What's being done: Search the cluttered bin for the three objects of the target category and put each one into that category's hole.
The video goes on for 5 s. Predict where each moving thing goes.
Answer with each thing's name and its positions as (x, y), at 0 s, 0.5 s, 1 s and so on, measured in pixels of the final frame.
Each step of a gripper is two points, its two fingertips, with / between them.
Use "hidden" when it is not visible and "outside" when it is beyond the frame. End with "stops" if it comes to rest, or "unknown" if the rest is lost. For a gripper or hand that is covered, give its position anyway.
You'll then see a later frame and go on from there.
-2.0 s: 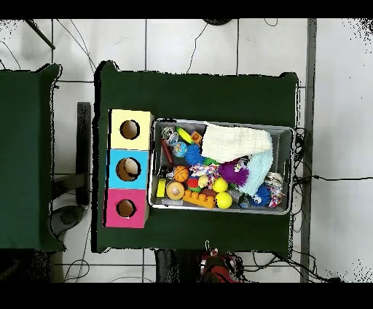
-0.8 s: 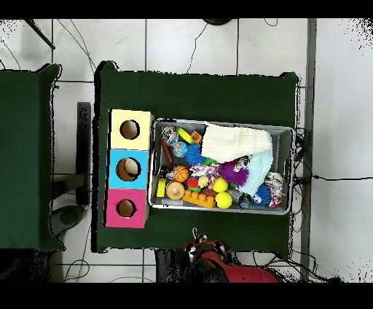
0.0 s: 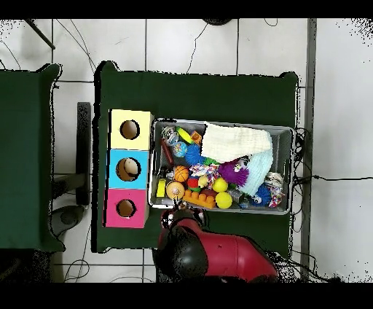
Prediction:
orange striped plush toy: (182, 212) (176, 201) (176, 196) (172, 196) (150, 200) (140, 204) (140, 205) (146, 204) (153, 204) (146, 206) (136, 208)
gripper: (182, 205)/(186, 204) (176, 193)/(180, 193) (176, 189)/(180, 188) (169, 190)/(174, 190) (149, 194)/(153, 193) (138, 198)/(142, 197) (146, 196)/(150, 196) (153, 196)/(157, 195) (157, 196)/(161, 195) (149, 198)/(153, 197) (138, 200)/(142, 200)

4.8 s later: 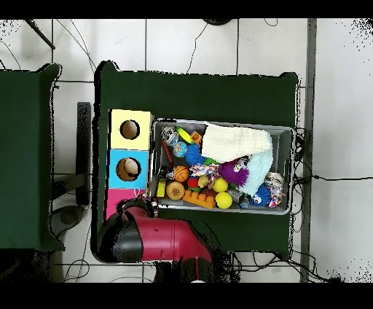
orange striped plush toy: (140, 206) (131, 209) (128, 211) (131, 214) (131, 214) (129, 213) (124, 214) (120, 214) (119, 217) stops
gripper: (145, 198)/(149, 198) (135, 202)/(139, 202) (134, 204)/(138, 203) (139, 207)/(142, 206) (139, 208)/(143, 207) (137, 207)/(141, 207) (132, 206)/(135, 206) (125, 207)/(128, 206) (123, 210)/(127, 210) (125, 213)/(128, 213) (126, 212)/(130, 212)

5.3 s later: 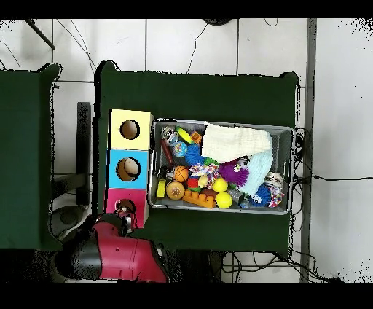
orange striped plush toy: (121, 218) (120, 212) (120, 197) (120, 199) (116, 208) (115, 213) (119, 208) (126, 204) (129, 202) (130, 200) (131, 199)
gripper: (125, 211)/(129, 211) (124, 204)/(128, 204) (124, 187)/(128, 187) (124, 189)/(127, 189) (118, 196)/(122, 196) (115, 204)/(119, 204) (123, 201)/(127, 200) (134, 195)/(138, 195) (129, 195)/(141, 195) (130, 191)/(142, 192) (132, 189)/(144, 189)

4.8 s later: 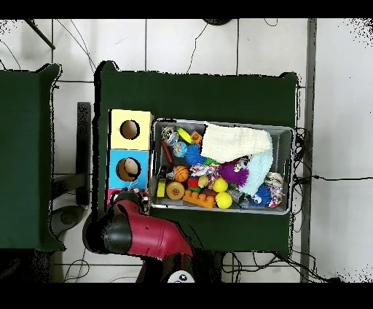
orange striped plush toy: (131, 199) (131, 199) (124, 203) (122, 205) (121, 208) (123, 213) (124, 214) (123, 215) (120, 220) (118, 224) (118, 225)
gripper: (132, 189)/(144, 190) (130, 189)/(142, 190) (124, 192)/(136, 192) (120, 194)/(132, 194) (119, 195)/(131, 194) (121, 204)/(134, 203) (123, 206)/(135, 206) (123, 206)/(135, 206) (120, 212)/(132, 212) (114, 225)/(127, 224) (115, 223)/(127, 222)

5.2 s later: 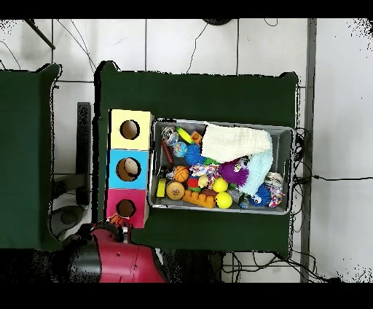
gripper: (114, 223)/(127, 222) (115, 223)/(128, 222) (116, 224)/(129, 224) (108, 234)/(121, 233) (112, 240)/(125, 240) (118, 250)/(131, 251) (119, 256)/(131, 256) (113, 260)/(126, 261) (110, 257)/(122, 260) (108, 257)/(120, 261) (108, 261)/(120, 265)

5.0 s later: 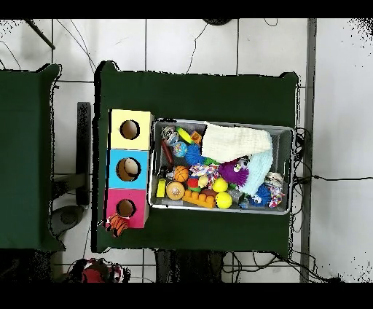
gripper: (108, 261)/(120, 265) (111, 267)/(122, 270) (106, 279)/(117, 282) (107, 280)/(117, 284) (112, 277)/(122, 282) (116, 272)/(126, 277) (116, 273)/(126, 278) (111, 274)/(121, 279) (107, 272)/(117, 277) (96, 262)/(106, 266) (90, 257)/(100, 262)

